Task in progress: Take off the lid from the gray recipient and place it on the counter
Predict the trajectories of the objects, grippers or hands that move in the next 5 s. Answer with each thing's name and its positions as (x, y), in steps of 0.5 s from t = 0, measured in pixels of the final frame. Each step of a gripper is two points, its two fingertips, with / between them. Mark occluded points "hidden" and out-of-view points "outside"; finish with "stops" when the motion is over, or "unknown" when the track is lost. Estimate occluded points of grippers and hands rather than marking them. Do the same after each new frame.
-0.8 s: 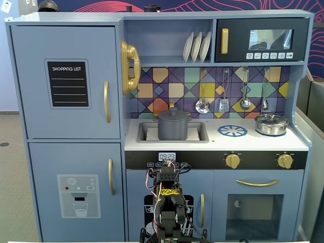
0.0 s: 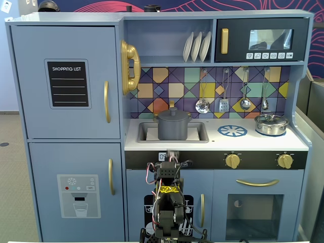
gray pot lid: (173, 114) (173, 114) (173, 114) (173, 114) (173, 114) (189, 114) (210, 114) (227, 126) (228, 135) stops
black robot gripper: (168, 165)/(173, 166) (166, 123)/(175, 123) (167, 114)/(175, 113) (169, 112)/(175, 112) (170, 110)/(176, 110) (187, 109)/(192, 110) (207, 108)/(212, 109) (224, 122)/(229, 123) (225, 130)/(231, 131) (225, 132)/(231, 133) (223, 128)/(232, 128)

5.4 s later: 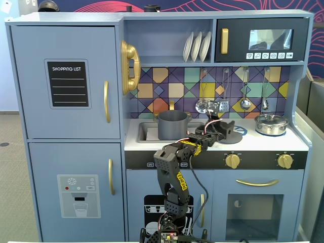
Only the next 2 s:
black robot gripper: (222, 125)/(233, 122) (192, 144)/(200, 143) (168, 165)/(173, 165) (167, 176)/(171, 176) (168, 176)/(171, 176)

